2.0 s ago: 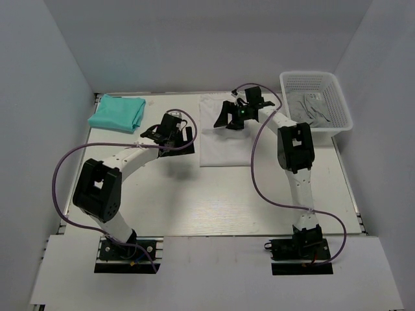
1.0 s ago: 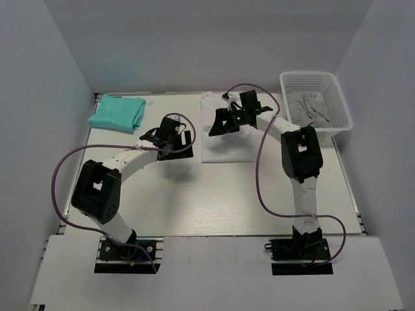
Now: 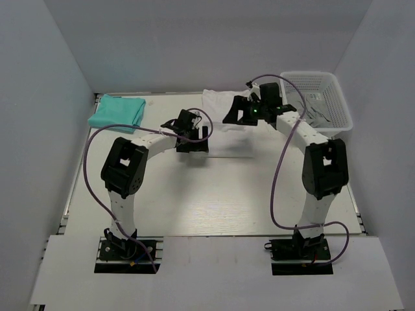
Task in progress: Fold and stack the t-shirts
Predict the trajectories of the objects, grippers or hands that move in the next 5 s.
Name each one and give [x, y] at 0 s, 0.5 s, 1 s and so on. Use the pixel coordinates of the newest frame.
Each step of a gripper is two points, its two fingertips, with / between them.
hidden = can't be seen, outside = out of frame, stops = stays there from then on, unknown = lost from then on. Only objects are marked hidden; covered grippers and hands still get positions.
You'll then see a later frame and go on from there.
white t-shirt: [226, 124] [226, 124] [226, 124] [226, 147] [220, 171] [217, 177] [215, 172] [213, 163] [215, 157] stops
robot's left gripper: [190, 152]/[207, 151] [199, 153]/[205, 153] [203, 153]/[203, 153] [197, 173]/[197, 173] [193, 193]/[193, 193] [193, 186]/[193, 186] [189, 156]/[189, 156] [191, 136]/[191, 136] [186, 128]/[204, 124] [197, 127]/[215, 125] [197, 142]/[214, 140]
robot's right gripper: [224, 122]/[237, 124] [242, 154]/[256, 160] [246, 154]/[251, 156] [246, 179]/[246, 179] [246, 197]/[246, 197] [245, 190]/[245, 190] [241, 170]/[241, 170] [239, 155]/[239, 155] [239, 134]/[246, 142] [235, 137]/[246, 142] [231, 148]/[241, 154]

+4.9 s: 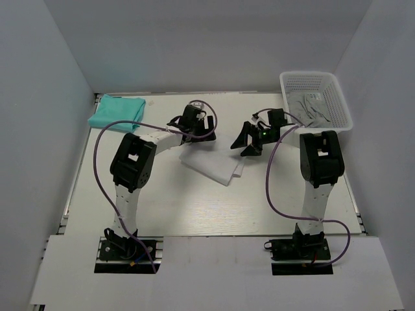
white t-shirt: [215, 157] [222, 162] [222, 162] [219, 163] [215, 162] [216, 166] [217, 166] [219, 166] [208, 162] [176, 144] [148, 127]
robot's left gripper: [198, 140]/[215, 138] [192, 152]/[210, 150] [187, 155]/[205, 153] [186, 159]/[204, 157] [187, 159]/[205, 157] [187, 159]/[205, 156] [187, 158]/[205, 155] [199, 153]/[200, 153] [191, 150]/[191, 150] [160, 123]/[160, 123] [141, 96]/[141, 96]
robot's right gripper: [231, 148]/[241, 154] [234, 146]/[247, 149] [239, 159]/[252, 161] [242, 162]/[242, 162] [234, 156]/[234, 156] [240, 166]/[240, 166] [239, 164]/[243, 166] [239, 151]/[249, 155] [248, 148]/[261, 152] [256, 149]/[272, 153] [260, 151]/[276, 155]

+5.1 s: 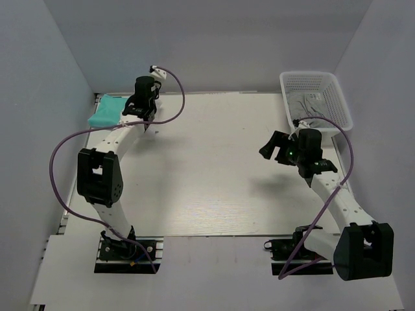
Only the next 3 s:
white t-shirt: [142, 123] [134, 113] [127, 113] [120, 113] stops
robot's left gripper: [139, 94]/[139, 94] [125, 81]/[125, 81] [113, 85]/[113, 85] [92, 95]/[105, 96] [91, 97]/[110, 96] [121, 92]/[141, 88] [172, 163]/[192, 164]
robot's right gripper: [261, 150]/[277, 154] [261, 149]/[278, 153] [260, 150]/[276, 155] [257, 147]/[273, 153] [256, 147]/[272, 153] [257, 152]/[273, 157] [257, 168]/[272, 173]

